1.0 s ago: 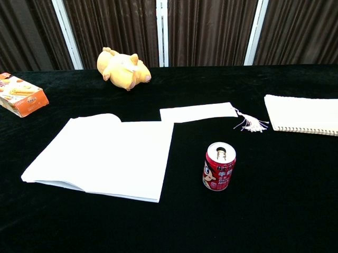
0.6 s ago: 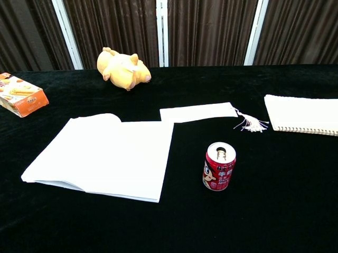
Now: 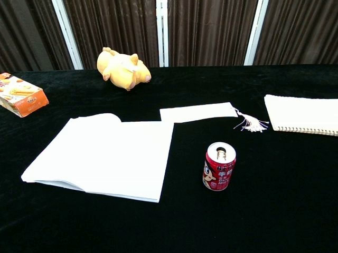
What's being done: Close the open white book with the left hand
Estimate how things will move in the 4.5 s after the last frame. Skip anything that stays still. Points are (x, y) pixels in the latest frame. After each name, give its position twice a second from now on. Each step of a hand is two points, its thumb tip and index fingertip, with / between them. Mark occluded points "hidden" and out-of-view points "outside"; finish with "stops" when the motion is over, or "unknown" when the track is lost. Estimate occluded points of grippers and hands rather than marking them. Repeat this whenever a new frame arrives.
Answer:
white book: (104, 156) (104, 156) (104, 156) (104, 155) (104, 155) (104, 154) (105, 149) (105, 141) (130, 155) (130, 160)
left robot hand: outside (0, 177)/(32, 117) (28, 187)/(63, 131) (45, 183)/(79, 130) (45, 188)/(80, 135) (43, 191)/(78, 139) (46, 167)/(76, 126) (53, 148)/(84, 103) (60, 124)/(89, 70) (13, 137)/(37, 69)

